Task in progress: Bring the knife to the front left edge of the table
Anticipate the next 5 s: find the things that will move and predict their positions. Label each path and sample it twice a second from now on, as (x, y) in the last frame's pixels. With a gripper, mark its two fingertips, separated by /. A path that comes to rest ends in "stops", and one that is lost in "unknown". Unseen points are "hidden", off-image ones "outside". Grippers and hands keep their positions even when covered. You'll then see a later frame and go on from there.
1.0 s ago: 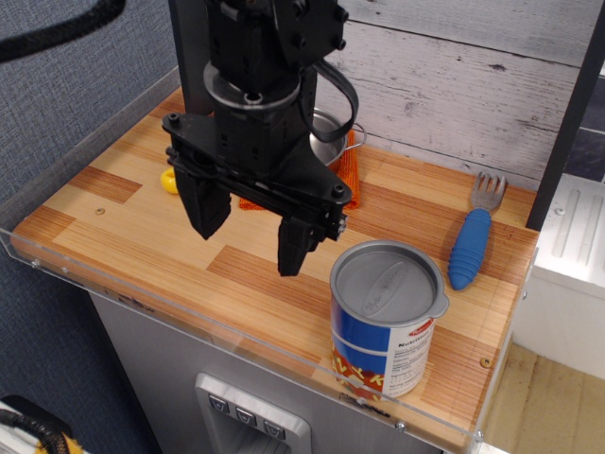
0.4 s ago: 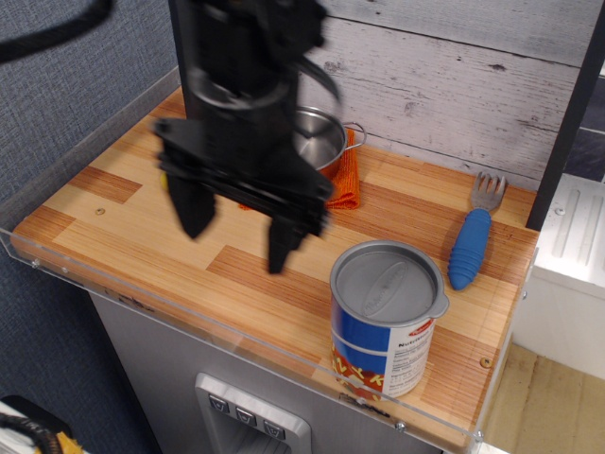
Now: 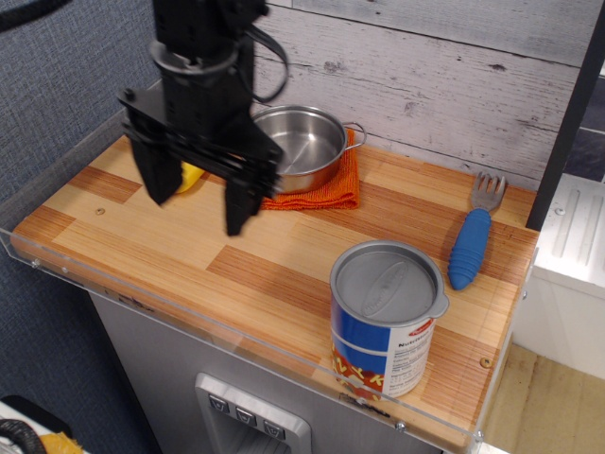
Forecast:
yellow-handled toy knife: (200, 156) (200, 156) (200, 156) (200, 156) (199, 156) (192, 157) (185, 161) (173, 168) (140, 184) (132, 205) (124, 225)
black robot gripper: (161, 203)/(233, 235) (159, 187)/(218, 217) (158, 170)/(202, 200) (157, 167)/(193, 195) (155, 172)/(191, 198) (151, 177)/(178, 193) (140, 184)/(169, 201) (128, 199)/(164, 210) (118, 226)/(169, 225) (132, 248)/(178, 236) (134, 267)/(175, 249)

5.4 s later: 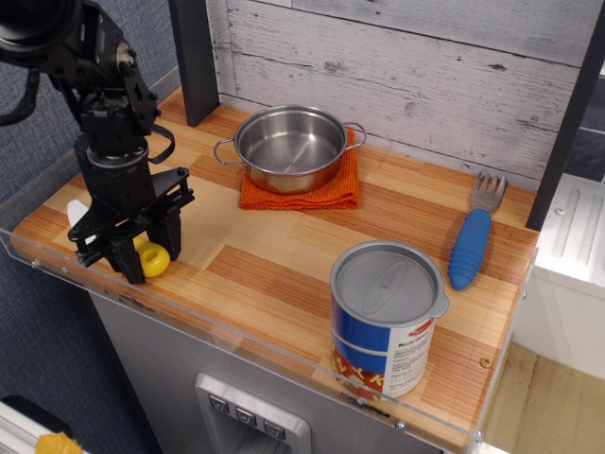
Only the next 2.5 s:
black robot gripper: (136, 282)/(173, 259) (135, 281)/(176, 254) (127, 270)/(185, 235) (116, 229)/(189, 212) (112, 172)/(182, 177) (132, 109)/(194, 124)

